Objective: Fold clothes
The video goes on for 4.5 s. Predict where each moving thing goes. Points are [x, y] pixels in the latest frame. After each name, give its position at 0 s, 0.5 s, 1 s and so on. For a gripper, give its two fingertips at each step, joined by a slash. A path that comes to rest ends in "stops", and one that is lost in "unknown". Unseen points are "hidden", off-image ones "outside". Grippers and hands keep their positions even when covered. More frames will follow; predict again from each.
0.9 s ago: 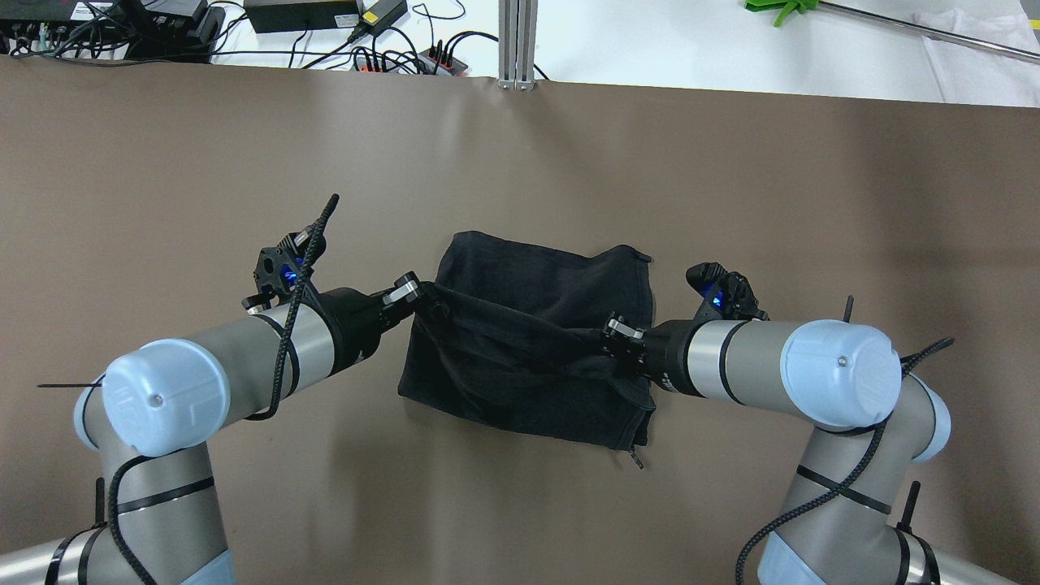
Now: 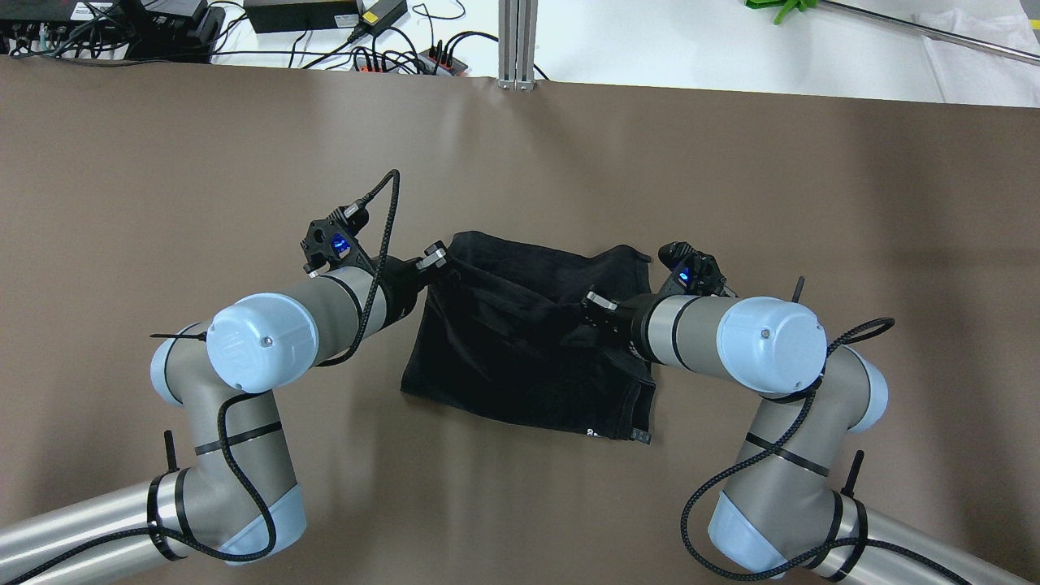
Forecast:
robot's left gripper: [445, 262]/[446, 261] [437, 260]/[446, 253] [395, 247]/[435, 215] [304, 211]/[350, 179] [254, 201]/[301, 168] [251, 201]/[298, 169] [255, 201]/[302, 169] [255, 201]/[302, 169] [193, 199]/[243, 172] [35, 204]/[97, 184]
robot's right gripper: [584, 314]/[587, 317] [575, 299]/[597, 317] [545, 277]/[588, 316] [498, 317]/[547, 347] [509, 318]/[558, 341] [555, 281]/[603, 301] [622, 232]/[671, 251] [667, 208]/[718, 223] [756, 228]/[809, 222] [849, 251]/[902, 230]

